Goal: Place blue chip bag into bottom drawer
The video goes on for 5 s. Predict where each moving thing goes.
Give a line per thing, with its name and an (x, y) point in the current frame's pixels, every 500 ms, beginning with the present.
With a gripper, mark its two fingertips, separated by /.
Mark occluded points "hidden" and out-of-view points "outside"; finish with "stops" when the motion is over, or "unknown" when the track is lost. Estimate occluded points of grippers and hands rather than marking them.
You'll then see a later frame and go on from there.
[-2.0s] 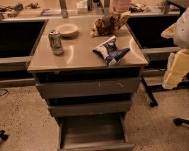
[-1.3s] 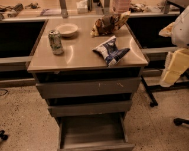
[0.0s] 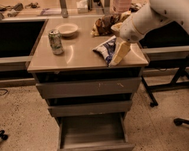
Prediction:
blue chip bag: (111, 52) (111, 52) (110, 52) (110, 52) (110, 52) (111, 53) (110, 51) (110, 53) (110, 59) (114, 66) (113, 81)
robot gripper: (112, 28)/(112, 65) (106, 32)/(109, 66) (106, 37)/(109, 68) (107, 40)/(109, 68) (107, 44)/(109, 65) (107, 48)/(108, 63) (105, 47)/(106, 60) (105, 48)/(108, 63) (104, 51)/(111, 71) (106, 57)/(118, 80) (107, 72)/(118, 95)

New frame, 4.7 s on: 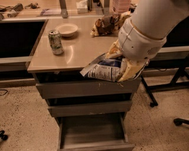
blue chip bag: (114, 67) (112, 87) (110, 106) (109, 124) (108, 142) (106, 139) (103, 133) (101, 127) (100, 127) (98, 129) (97, 132)
robot gripper: (106, 58)/(118, 81) (107, 79)/(118, 101) (107, 98)/(117, 119) (107, 116)/(116, 135) (106, 135)/(115, 150) (105, 133)/(113, 149) (102, 128)/(109, 142) (100, 123)/(105, 135) (100, 122)/(104, 134) (98, 125)/(103, 137) (97, 128)/(101, 139)

